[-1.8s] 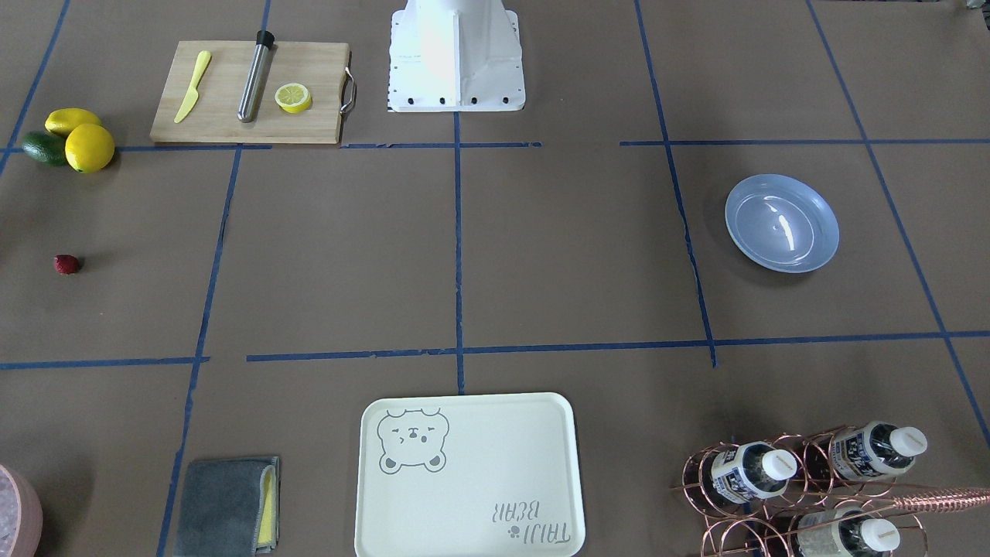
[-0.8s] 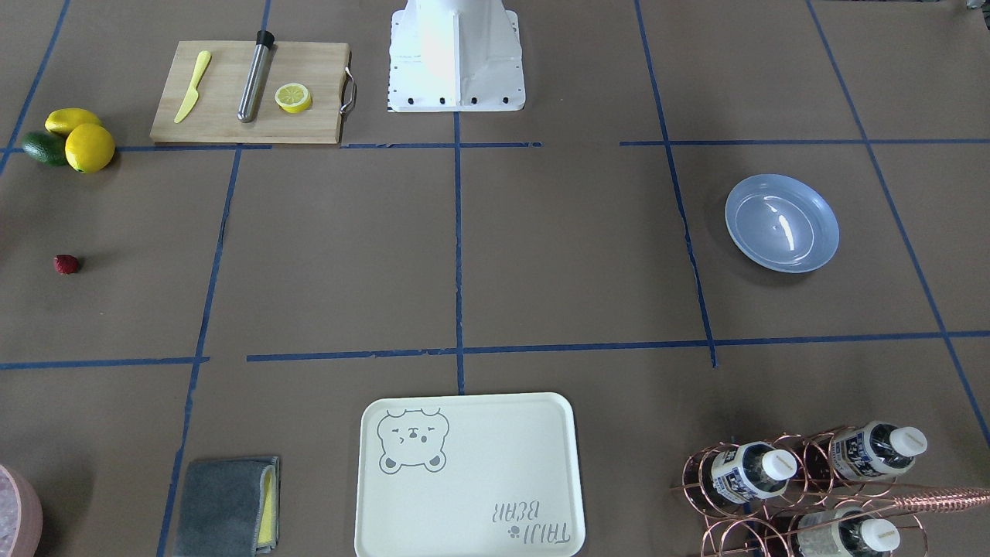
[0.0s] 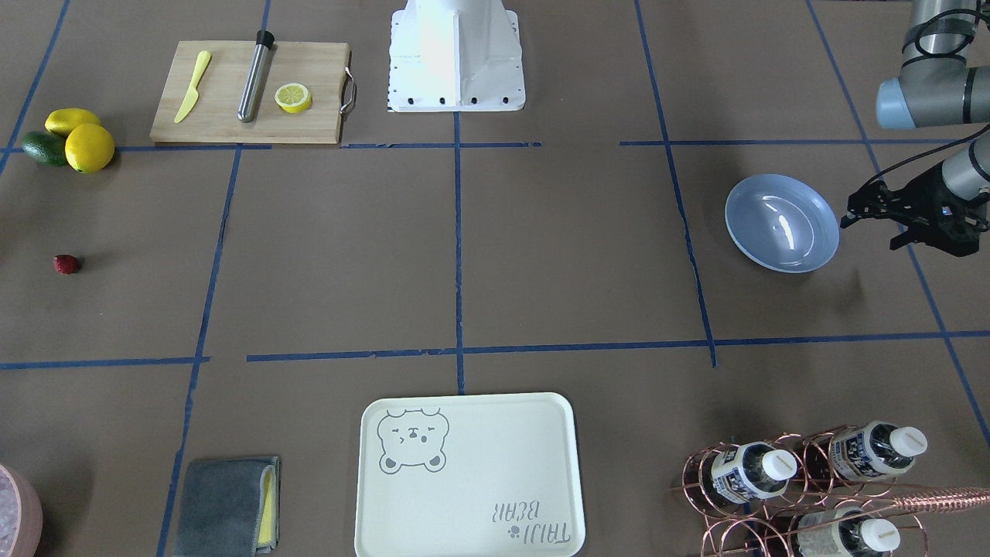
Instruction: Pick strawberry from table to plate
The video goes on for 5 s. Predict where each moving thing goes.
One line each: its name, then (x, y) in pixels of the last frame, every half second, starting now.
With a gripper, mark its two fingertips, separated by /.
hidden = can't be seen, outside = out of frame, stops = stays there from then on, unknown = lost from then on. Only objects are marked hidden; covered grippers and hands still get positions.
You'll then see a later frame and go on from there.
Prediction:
blue plate: (781, 223) (781, 223) (769, 217) (680, 227) (568, 235) (459, 237) (449, 238) stops
robot's left gripper: (891, 245)/(845, 225) (849, 242)/(808, 221) (820, 238)/(810, 233) (755, 243)/(752, 242) (583, 231)/(580, 230) (504, 236)/(502, 235) (504, 238)/(501, 238) (527, 246)/(492, 240) (531, 248)/(492, 241) (533, 249)/(493, 242) (565, 268)/(524, 263)
robot's right gripper: outside outside outside outside outside outside outside (12, 167)/outside (48, 215)/outside (70, 240)/(15, 243) (90, 252)/(36, 254)

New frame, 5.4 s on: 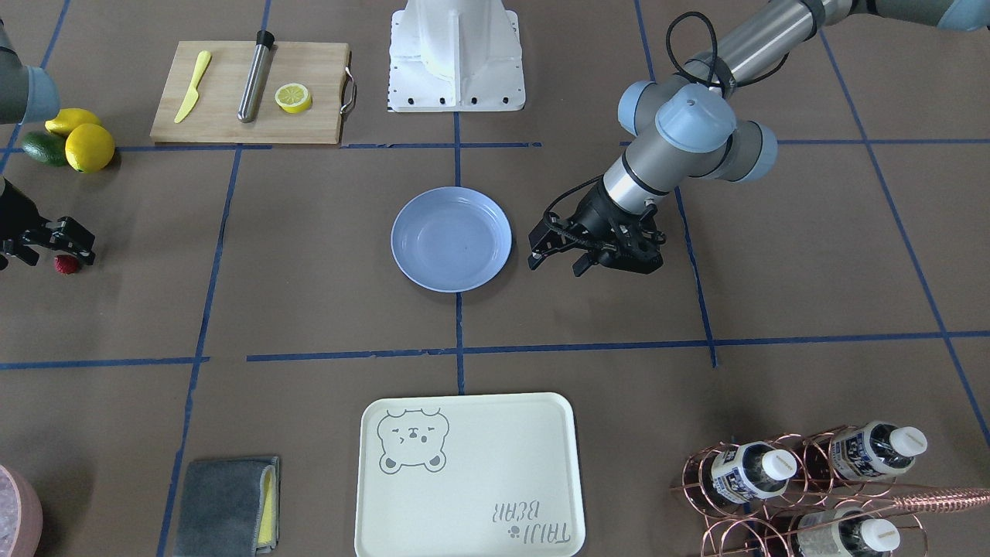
red strawberry: (67, 265) (75, 262) (120, 254) (251, 236) (382, 217) (451, 212) (451, 221) (450, 228) stops
robot's left gripper: (572, 273)/(531, 266) (582, 274)/(541, 267) (680, 283)/(636, 273) (857, 259)/(805, 244) (944, 232)/(886, 215) (954, 228)/(893, 210) (957, 227)/(895, 209) (960, 227)/(897, 209) (965, 226)/(901, 208) (965, 226)/(902, 209) outside/(943, 204)
robot's right gripper: (95, 262)/(44, 263) (87, 269)/(67, 269) (127, 258)/(108, 259) (296, 235)/(280, 236) (439, 207)/(422, 206) (465, 224)/(448, 221) (461, 233)/(445, 229) (461, 235)/(445, 232) (460, 238)/(442, 234) (467, 239)/(431, 231) (359, 223)/(305, 213)

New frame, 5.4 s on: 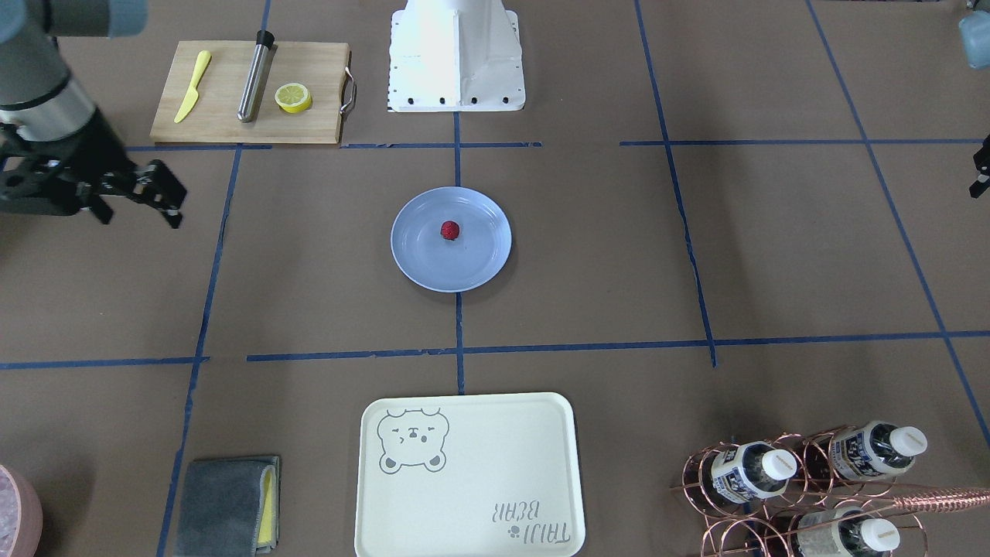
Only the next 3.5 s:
robot's left gripper: outside/(975, 196) outside/(988, 175) outside/(986, 172) outside/(984, 167) outside/(988, 175) outside/(988, 170) outside outside
robot's right gripper: (186, 226)/(123, 222) outside outside outside outside outside outside outside

